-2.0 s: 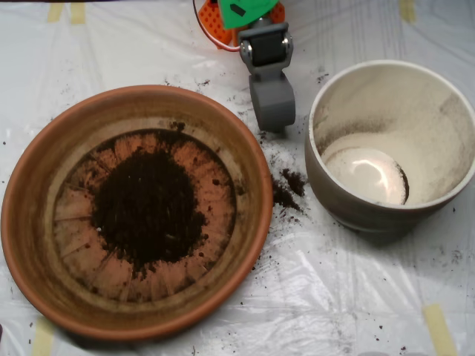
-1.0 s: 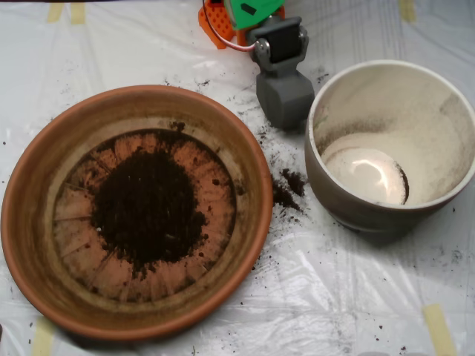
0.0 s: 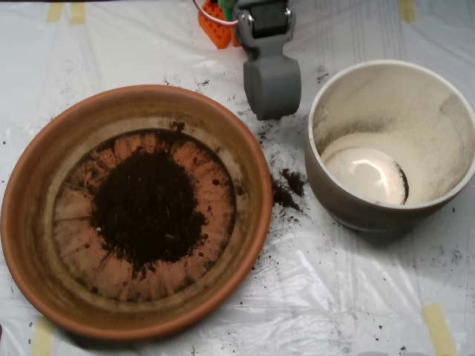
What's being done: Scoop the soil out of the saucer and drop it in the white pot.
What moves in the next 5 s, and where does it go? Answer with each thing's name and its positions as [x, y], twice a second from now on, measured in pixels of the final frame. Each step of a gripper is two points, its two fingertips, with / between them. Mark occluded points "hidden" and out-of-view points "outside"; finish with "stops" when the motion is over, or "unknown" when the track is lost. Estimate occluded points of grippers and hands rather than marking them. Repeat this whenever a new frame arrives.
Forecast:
gripper: [275, 111]/[276, 111] [199, 106]/[185, 108] [176, 119]/[143, 135] [161, 132]/[116, 155] [145, 152]/[90, 187] [136, 175]/[90, 215] [135, 182]/[130, 186] [140, 180]/[138, 181] [164, 165]/[162, 166] [261, 150]/[261, 151] [375, 109]/[377, 110]

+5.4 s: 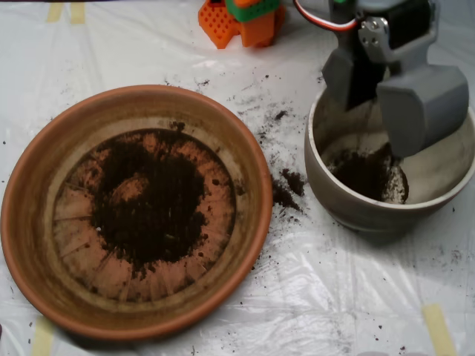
gripper: [379, 115]/[418, 136] [387, 113]/[447, 143] [348, 123]/[380, 156] [231, 156]/[210, 200] [173, 169]/[127, 225] [181, 169]/[140, 232] [166, 186]/[134, 230] [153, 211]/[150, 215] [145, 208]/[145, 208] [208, 159]/[208, 159] [314, 130]/[314, 130]

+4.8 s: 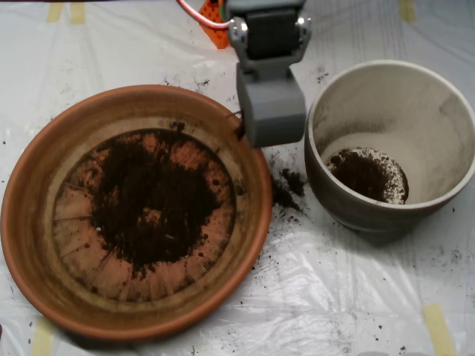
gripper: [270, 137]/[270, 138] [378, 128]/[380, 129] [387, 124]/[446, 153] [385, 122]/[442, 157] [247, 130]/[229, 163] [174, 165]/[144, 221] [186, 184]/[173, 250] [187, 193]/[183, 242] [186, 207]/[186, 213] [167, 202]/[167, 203] [172, 170]/[172, 170]

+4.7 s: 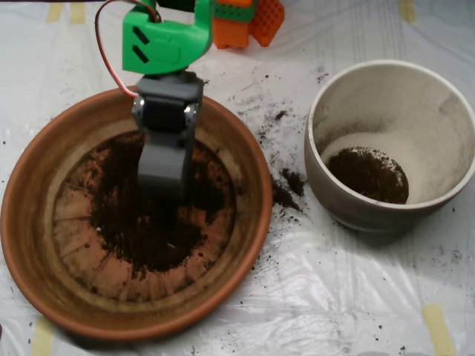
gripper: [166, 187]/[166, 187] [200, 158]/[200, 158] [337, 127]/[337, 127] [377, 121]/[419, 146] [382, 112]/[447, 145] [301, 123]/[314, 161] [177, 141]/[149, 184] [141, 148]/[105, 194] [124, 160]/[87, 198] [104, 181]/[99, 186] [87, 204]/[87, 204]

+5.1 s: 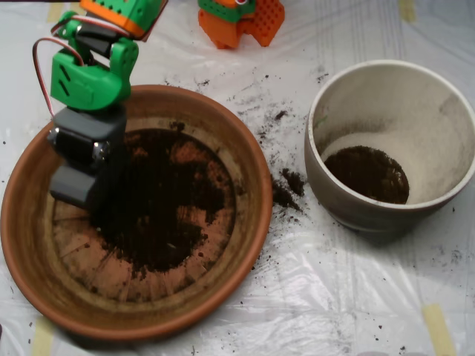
gripper: [85, 199]/[85, 199] [137, 168]/[137, 168] [260, 135]/[260, 135] [370, 118]/[373, 120] [368, 112]/[425, 141] [267, 119]/[264, 158] [164, 131]/[131, 180] [160, 153]/[124, 207] [139, 185]/[99, 241] [143, 185]/[115, 240] [128, 203]/[112, 229]

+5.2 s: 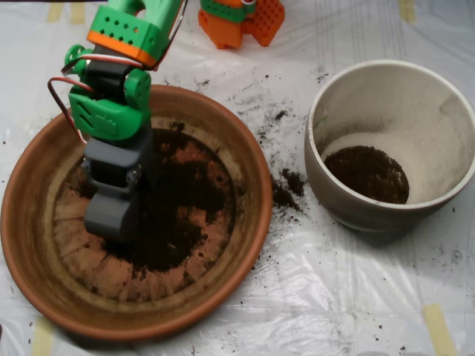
gripper: [129, 206]/[114, 230] [110, 225]/[108, 229] [112, 216]/[112, 216] [172, 167]/[172, 167] [298, 128]/[298, 128] [381, 101]/[420, 114] [370, 100]/[443, 131] [291, 105]/[312, 139] [184, 132]/[159, 168] [167, 150]/[146, 204] [163, 164]/[145, 239]

